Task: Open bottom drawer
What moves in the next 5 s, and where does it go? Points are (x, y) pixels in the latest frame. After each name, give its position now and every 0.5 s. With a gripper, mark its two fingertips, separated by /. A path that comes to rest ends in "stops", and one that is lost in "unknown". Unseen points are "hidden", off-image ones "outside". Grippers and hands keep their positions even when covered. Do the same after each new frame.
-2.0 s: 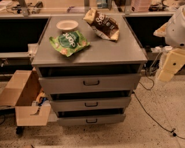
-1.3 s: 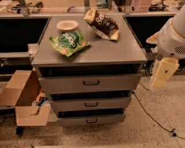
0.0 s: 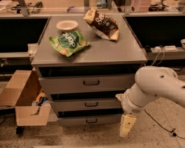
robot gripper: (116, 96)/(123, 136) (117, 97)/(124, 136) (118, 101)/(126, 136) (119, 105)/(127, 138) (117, 108)/(126, 140) (115, 111)/(125, 141) (112, 114)/(123, 143) (109, 115)/(120, 141) (107, 111)/(115, 134) (106, 112)/(114, 133) (106, 113)/(111, 132)

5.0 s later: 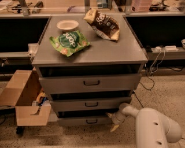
grey drawer with black handle: (91, 118) (92, 120) (92, 121) (92, 121) (92, 121) (92, 122) (92, 123) (92, 125) (92, 127) stops
robot gripper: (106, 113)/(111, 132) (106, 118)/(109, 129) (107, 118)/(110, 130) (106, 116)/(113, 133) (106, 114)/(115, 136) (109, 118)/(115, 137) (111, 122)/(116, 137) (113, 127)/(116, 136) (114, 130)/(116, 138) (114, 130)/(116, 138) (114, 129)/(118, 141)

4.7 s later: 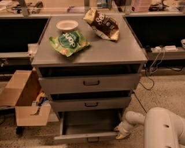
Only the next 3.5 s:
grey drawer with black handle: (92, 127) (92, 128) (92, 128) (92, 128) (92, 129) (92, 132) stops
robot gripper: (114, 130)/(116, 138) (114, 129)/(119, 143) (114, 128)/(122, 146) (114, 128)/(124, 147) (116, 133)/(126, 147) (118, 139)/(122, 147) (118, 137)/(125, 147) (118, 134)/(128, 147)

